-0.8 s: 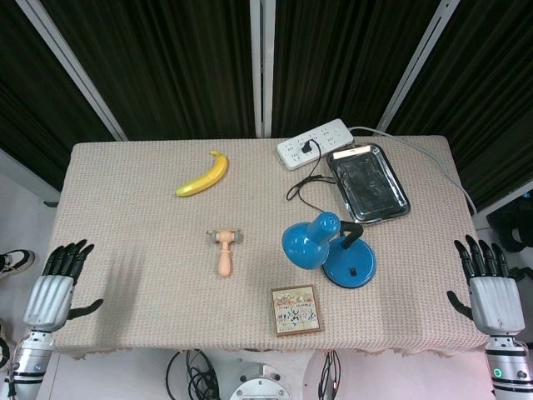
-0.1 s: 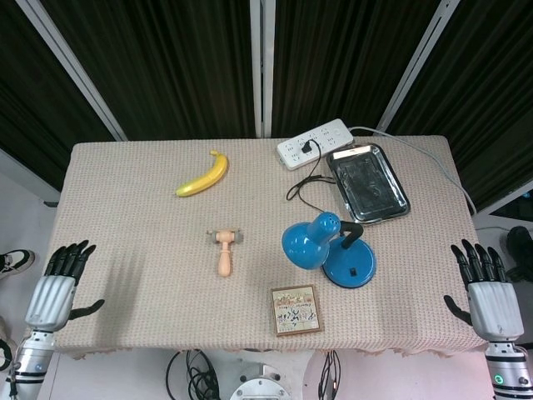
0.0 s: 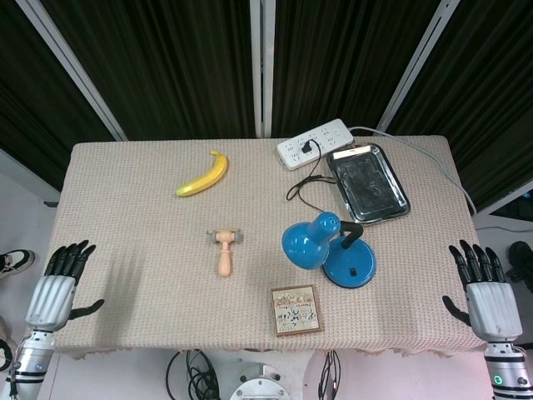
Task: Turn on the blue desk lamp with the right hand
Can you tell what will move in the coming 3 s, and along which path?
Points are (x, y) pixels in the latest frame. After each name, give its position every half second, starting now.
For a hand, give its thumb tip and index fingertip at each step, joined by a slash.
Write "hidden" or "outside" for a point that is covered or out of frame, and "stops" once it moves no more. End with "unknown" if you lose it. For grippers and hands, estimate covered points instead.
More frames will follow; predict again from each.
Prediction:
right robot hand: (444, 297)/(451, 247) (419, 302)/(418, 253) (396, 308)/(386, 260) (380, 312)/(363, 268) (372, 309)/(351, 270) (372, 311)/(351, 272) (371, 313)/(351, 274)

